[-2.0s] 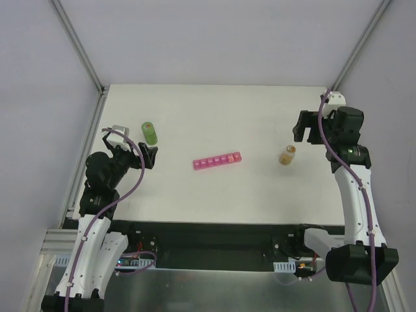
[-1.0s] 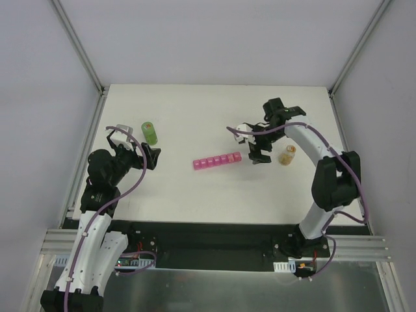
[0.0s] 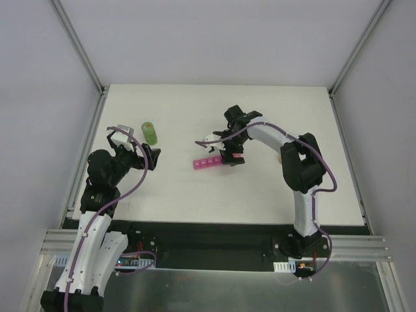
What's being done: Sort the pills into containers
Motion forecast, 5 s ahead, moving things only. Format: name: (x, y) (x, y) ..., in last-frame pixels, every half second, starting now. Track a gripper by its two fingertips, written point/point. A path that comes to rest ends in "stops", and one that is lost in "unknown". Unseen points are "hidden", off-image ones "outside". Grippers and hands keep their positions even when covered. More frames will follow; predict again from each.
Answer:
pink weekly pill organizer: (217, 161) (218, 163) (218, 165) (216, 170) (213, 177) (210, 184) (210, 187) (211, 186) stops
robot's left gripper: (137, 141)/(159, 148) (142, 142)/(163, 150) (151, 143)/(170, 155) (177, 160)/(188, 181) (191, 168)/(199, 191) (197, 175)/(203, 196) (200, 183)/(203, 197) (200, 185)/(202, 195) stops
robot's right gripper: (231, 165)/(225, 147) (233, 166)/(229, 152) (233, 165)/(231, 157) (239, 171)/(236, 163) (236, 180)/(233, 171) (229, 189)/(225, 180) (228, 188)/(224, 179) (229, 194)/(223, 178) (223, 193)/(216, 171) (220, 190)/(215, 175) (221, 187)/(217, 178)

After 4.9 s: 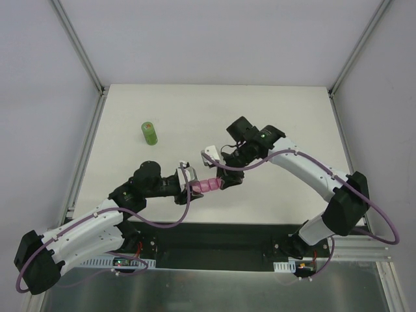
pink weekly pill organizer: (213, 185) (215, 185) (215, 187) (215, 187) (214, 186) (212, 185) (211, 182) (213, 172) (217, 159) stops
robot's left gripper: (202, 184)/(204, 193) (201, 185)/(203, 195) (200, 186)/(202, 195) (200, 186)/(202, 195) (200, 185)/(202, 195) (200, 185)/(202, 194) (198, 182)/(201, 192) (184, 163)/(195, 186) (175, 160)/(189, 182) stops
robot's right gripper: (220, 188)/(217, 179) (219, 187)/(216, 180) (219, 170)/(219, 159) (217, 173)/(218, 162) (235, 192)/(228, 171) (227, 194)/(220, 175) (225, 190)/(221, 181) (231, 179)/(230, 171) (231, 166)/(231, 156) (243, 155)/(246, 137) (280, 146)/(296, 134)

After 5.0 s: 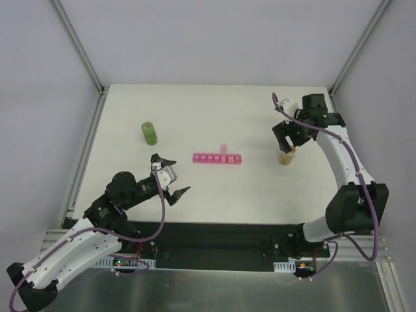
clear bottle of yellow pills: (287, 155) (287, 155) (286, 155) (275, 159) (241, 171) (235, 173) (234, 174) (237, 186) (236, 188) (234, 185) (232, 185)
pill bottle cap: (291, 149) (291, 149) hidden hidden hidden hidden hidden (248, 187) (246, 182) (242, 179) (240, 178)
robot's left gripper: (177, 161)/(190, 185) (178, 163)/(191, 186) (180, 165)/(192, 189) (193, 171)/(200, 196) (227, 168)/(231, 194) (238, 161)/(244, 177) (237, 163)/(243, 178) (240, 183)/(241, 198) (240, 183)/(241, 198) (239, 182)/(239, 201) (234, 184)/(235, 208)
robot's right gripper: (282, 148)/(298, 137) (283, 156)/(296, 150) (285, 153)/(294, 150) (274, 154)/(280, 150) (244, 168)/(247, 161) (241, 171)/(243, 163) (240, 172)/(242, 165) (248, 191)/(245, 182) (246, 190)/(243, 181) (242, 188)/(240, 179) (240, 186)/(238, 177)

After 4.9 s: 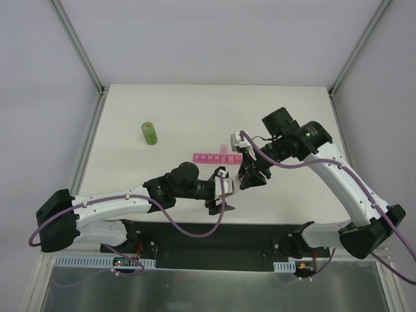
clear bottle of yellow pills: (232, 185) (228, 185) (229, 186) (226, 183) (224, 177) (224, 172) (223, 172) (223, 173) (225, 174) (226, 180) (227, 184)
robot's left gripper: (235, 185)/(236, 207) (231, 178)/(234, 202) (230, 183)/(232, 197) (227, 181)/(230, 195) (225, 169)/(230, 182) (223, 167)/(229, 179) (222, 163)/(232, 184) (224, 163)/(233, 182) (226, 170)/(231, 181) (227, 175)/(231, 188) (230, 183)/(232, 196)
robot's right gripper: (240, 187)/(238, 177) (238, 185)/(236, 176) (237, 187)/(235, 178) (235, 185)/(232, 168) (227, 173)/(232, 161) (227, 168)/(230, 164) (227, 169)/(230, 163) (227, 171)/(229, 164) (227, 171)/(230, 165) (230, 179)/(230, 171) (236, 190)/(231, 174)

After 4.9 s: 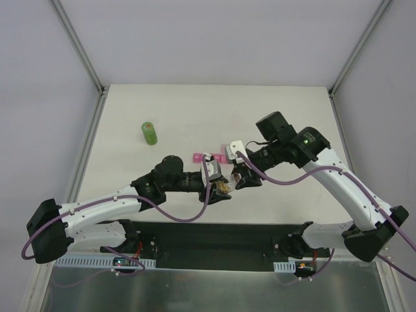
clear bottle of yellow pills: (228, 185) (223, 178) (221, 174) (221, 172) (222, 175) (225, 180) (225, 180) (222, 175) (221, 172) (221, 175) (222, 178)
pill bottle cap: (237, 178) (231, 171) hidden hidden hidden (232, 174) (233, 176) hidden hidden (228, 168) (229, 171)
robot's left gripper: (230, 183)/(232, 196) (222, 177)/(226, 189) (221, 170)/(227, 181) (221, 168)/(227, 179) (223, 168)/(228, 180) (228, 181)/(230, 194) (226, 176)/(229, 189) (222, 167)/(226, 179) (222, 167)/(227, 179) (224, 171)/(228, 183) (225, 176)/(228, 188)
robot's right gripper: (235, 188)/(232, 176) (231, 173)/(235, 155) (223, 167)/(229, 161) (223, 167)/(227, 162) (225, 167)/(227, 163) (232, 185)/(228, 175) (232, 179)/(231, 156) (223, 168)/(230, 158) (223, 164)/(226, 161) (227, 172)/(226, 164) (231, 187)/(224, 166)

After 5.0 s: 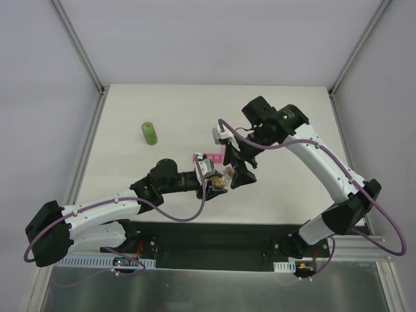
clear bottle of yellow pills: (222, 179) (220, 174) (219, 171) (222, 176) (226, 180) (220, 174) (217, 169) (218, 169) (220, 172) (219, 174) (215, 175)
robot's left gripper: (225, 176)/(228, 188) (221, 167)/(226, 179) (221, 165)/(226, 177) (225, 171)/(228, 183) (227, 177)/(230, 190) (222, 170)/(226, 182) (220, 164)/(226, 175) (222, 163)/(227, 175) (225, 169)/(229, 182) (225, 169)/(228, 182) (220, 171)/(224, 183)
robot's right gripper: (231, 187)/(224, 165) (226, 177)/(232, 160) (221, 169)/(226, 162) (228, 175)/(227, 166) (235, 186)/(226, 167) (232, 182)/(231, 157) (218, 169)/(223, 157) (221, 165)/(222, 158) (227, 175)/(222, 165) (232, 169)/(228, 158) (266, 158)/(271, 152)

